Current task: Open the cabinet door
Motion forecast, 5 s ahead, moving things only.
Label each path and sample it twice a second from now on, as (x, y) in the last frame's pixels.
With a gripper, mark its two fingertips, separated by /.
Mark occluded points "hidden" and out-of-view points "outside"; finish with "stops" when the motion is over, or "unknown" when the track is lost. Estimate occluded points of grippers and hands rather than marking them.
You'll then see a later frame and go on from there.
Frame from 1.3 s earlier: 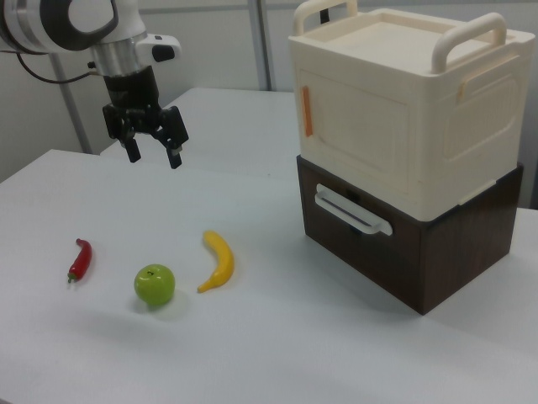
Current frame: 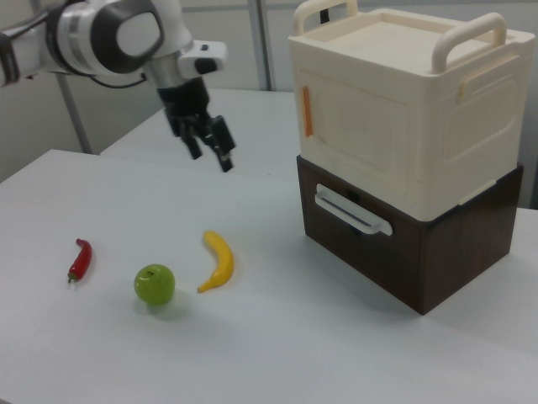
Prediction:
cream cabinet door with orange handle: (354, 128) (354, 128) (354, 128) (354, 128) (354, 128) (352, 129) (350, 130) (348, 131) (346, 133) (344, 134) (339, 137)
gripper: (227, 169)/(199, 158) (295, 144)/(269, 132) (313, 119)/(286, 106) (315, 111)/(292, 100) (311, 111)/(304, 108) (308, 110)/(304, 108) (299, 116)/(294, 114) (296, 110)/(273, 98) (297, 61)/(270, 49) (305, 66)/(276, 53) (307, 74)/(279, 61)

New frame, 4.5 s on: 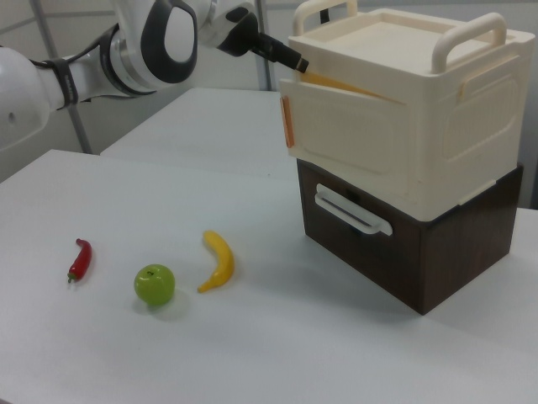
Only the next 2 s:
cream cabinet door with orange handle: (344, 134) (339, 137) (335, 140) (332, 155) (330, 170)
gripper: (305, 66)/(276, 53) (307, 74)/(279, 61) (305, 88)/(277, 79) (302, 111)/(270, 110) (289, 121)/(253, 121)

